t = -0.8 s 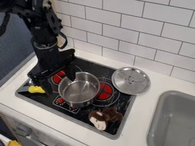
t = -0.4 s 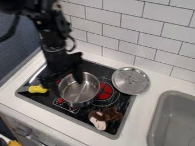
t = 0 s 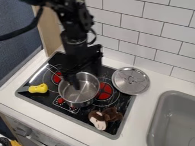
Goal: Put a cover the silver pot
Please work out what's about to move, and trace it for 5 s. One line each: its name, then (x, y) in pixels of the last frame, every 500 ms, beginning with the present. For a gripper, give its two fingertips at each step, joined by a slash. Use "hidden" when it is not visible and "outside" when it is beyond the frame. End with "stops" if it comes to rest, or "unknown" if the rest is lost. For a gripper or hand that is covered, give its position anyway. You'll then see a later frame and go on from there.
silver lid: (131, 81) (131, 81) (131, 81) (131, 81) (131, 81) (130, 81) (133, 84) (108, 75) (85, 71) (73, 78) (73, 86)
black robot gripper: (77, 90)/(98, 76) (106, 86)/(121, 73) (125, 85)/(136, 72) (129, 86)/(138, 75) (130, 84)/(134, 78) (130, 83)/(132, 80) (131, 86)/(134, 83) (107, 77)/(111, 73) (84, 72)/(89, 69) (73, 80)/(78, 78) (73, 88)/(77, 85)

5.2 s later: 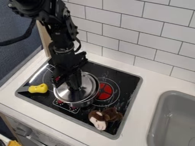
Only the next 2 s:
silver lid: (75, 87) (79, 86) (82, 85) stops
black robot gripper: (75, 89)/(79, 87) (79, 88)/(84, 85) (81, 88)/(90, 83) (81, 89)/(98, 77) (81, 82)/(99, 69)

